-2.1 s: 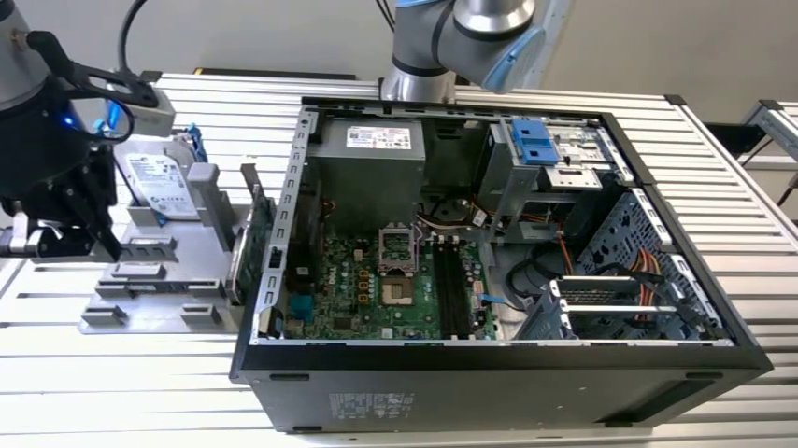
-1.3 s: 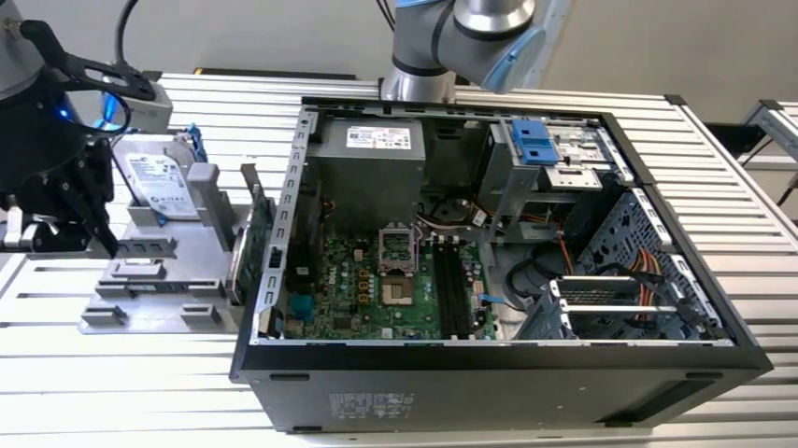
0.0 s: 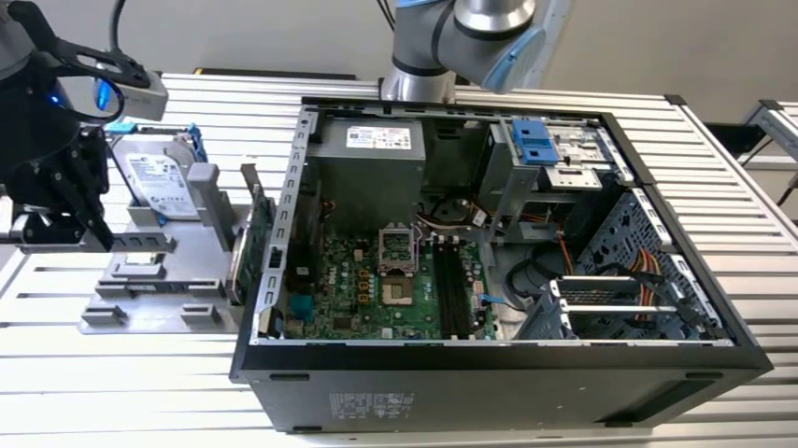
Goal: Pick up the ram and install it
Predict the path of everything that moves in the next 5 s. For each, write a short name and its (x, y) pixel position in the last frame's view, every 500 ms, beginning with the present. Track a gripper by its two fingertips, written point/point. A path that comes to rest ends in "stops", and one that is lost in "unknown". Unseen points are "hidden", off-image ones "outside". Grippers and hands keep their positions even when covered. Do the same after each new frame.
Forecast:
RAM stick: (95, 243) (93, 241) (91, 239) (89, 236) (87, 233) (84, 230) (82, 227) (79, 223) (77, 220) (76, 217) (73, 214)
gripper: (102, 245)/(102, 245) (100, 243)/(100, 243) (99, 241)/(99, 241) (97, 239)/(97, 239) (95, 236)/(95, 236) (92, 233)/(92, 233) (89, 229)/(89, 229) (87, 226)/(87, 226) (84, 223)/(84, 223) (82, 220)/(82, 220) (80, 217)/(80, 217)

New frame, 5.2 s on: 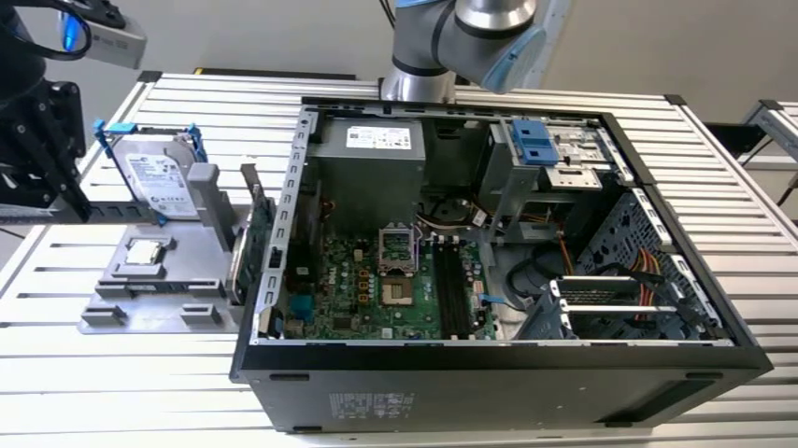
RAM stick: (72, 213) (69, 209) (66, 206) (64, 203) (64, 202) (64, 202) (66, 202) (71, 202) (76, 202) (82, 202) (88, 202)
gripper: (79, 215)/(79, 215) (76, 212)/(76, 212) (74, 209)/(74, 209) (71, 206)/(71, 206) (71, 205)/(71, 205) (71, 205)/(71, 205) (74, 205)/(74, 205) (79, 205)/(79, 205) (85, 205)/(85, 205) (91, 205)/(91, 205) (97, 205)/(97, 205)

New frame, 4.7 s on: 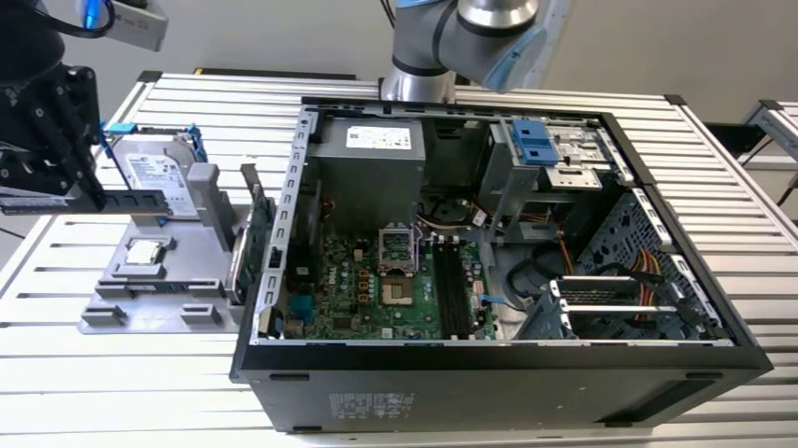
RAM stick: (85, 202) (89, 202) (95, 202) (103, 202) (110, 202) (116, 202) (122, 202) (128, 202) (135, 202) (142, 202) (149, 202)
gripper: (94, 205)/(94, 205) (99, 205)/(99, 205) (105, 205)/(105, 205) (114, 205)/(114, 205) (121, 205)/(121, 205) (128, 205)/(128, 205) (134, 205)/(134, 205) (141, 205)/(141, 205) (147, 205)/(147, 205) (154, 206)/(154, 206) (160, 206)/(160, 206)

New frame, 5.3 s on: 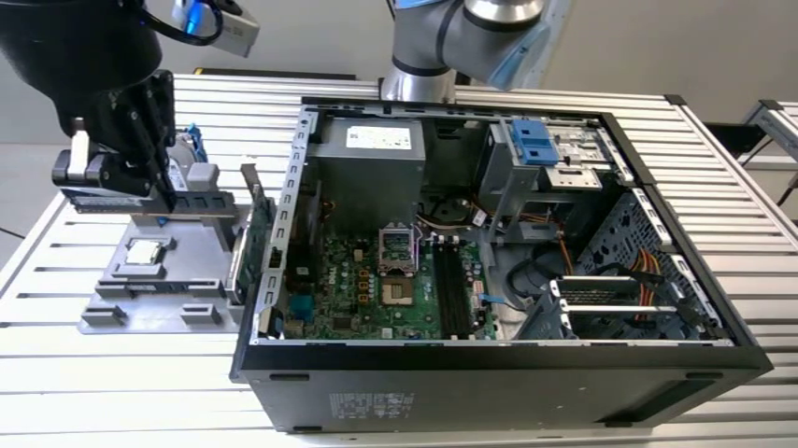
RAM stick: (153, 203) (161, 203) (168, 203) (176, 203) (183, 203) (190, 203) (198, 203) (205, 203) (212, 204) (220, 204) (227, 204)
gripper: (165, 206)/(165, 206) (172, 206)/(172, 206) (179, 206)/(179, 206) (187, 206)/(187, 206) (194, 206)/(194, 206) (202, 206)/(202, 206) (210, 206)/(210, 206) (218, 206)/(218, 206) (226, 206)/(226, 206) (233, 206)/(233, 206) (240, 207)/(240, 207)

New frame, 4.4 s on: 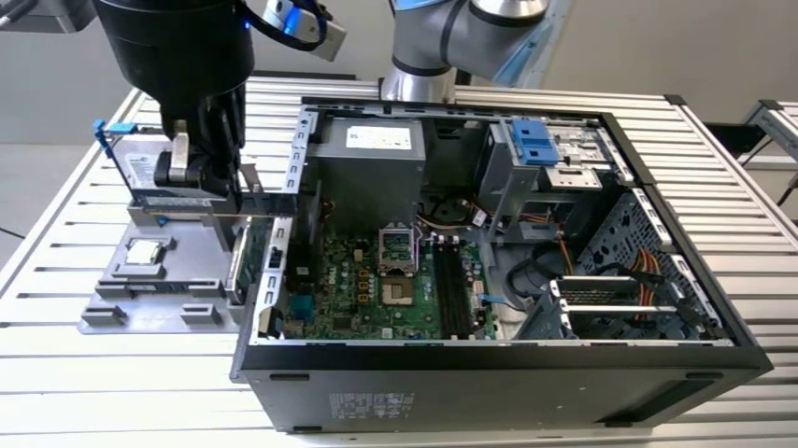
RAM stick: (218, 204) (225, 204) (232, 204) (235, 204) (238, 204) (241, 204) (244, 204) (247, 204) (252, 204) (259, 204) (267, 204)
gripper: (232, 206)/(232, 206) (239, 207)/(239, 207) (245, 207)/(245, 207) (248, 207)/(248, 207) (251, 207)/(251, 207) (254, 207)/(254, 207) (256, 207)/(256, 207) (258, 208)/(258, 208) (263, 208)/(263, 208) (271, 208)/(271, 208) (279, 208)/(279, 208)

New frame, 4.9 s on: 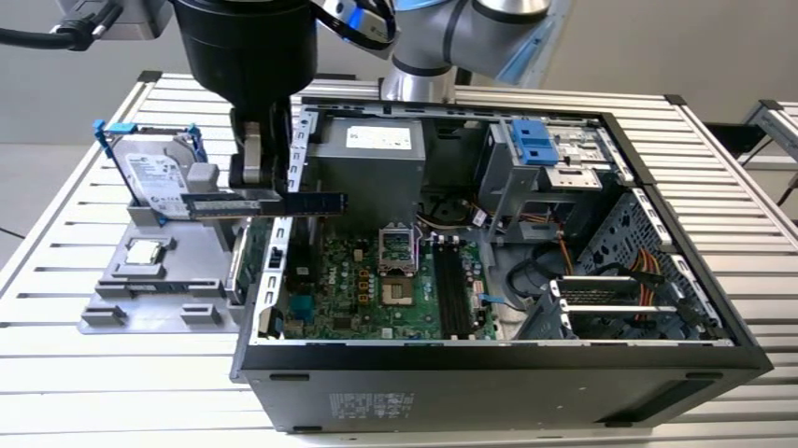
RAM stick: (266, 204) (272, 204) (279, 204) (287, 204) (294, 204) (302, 205) (310, 205) (318, 205) (324, 205) (329, 205) (335, 205)
gripper: (277, 208)/(277, 208) (285, 208)/(285, 208) (291, 208)/(291, 208) (298, 208)/(298, 208) (305, 208)/(305, 208) (313, 208)/(313, 208) (320, 208)/(320, 208) (328, 208)/(328, 208) (336, 208)/(336, 208) (342, 209)/(342, 209) (348, 209)/(348, 209)

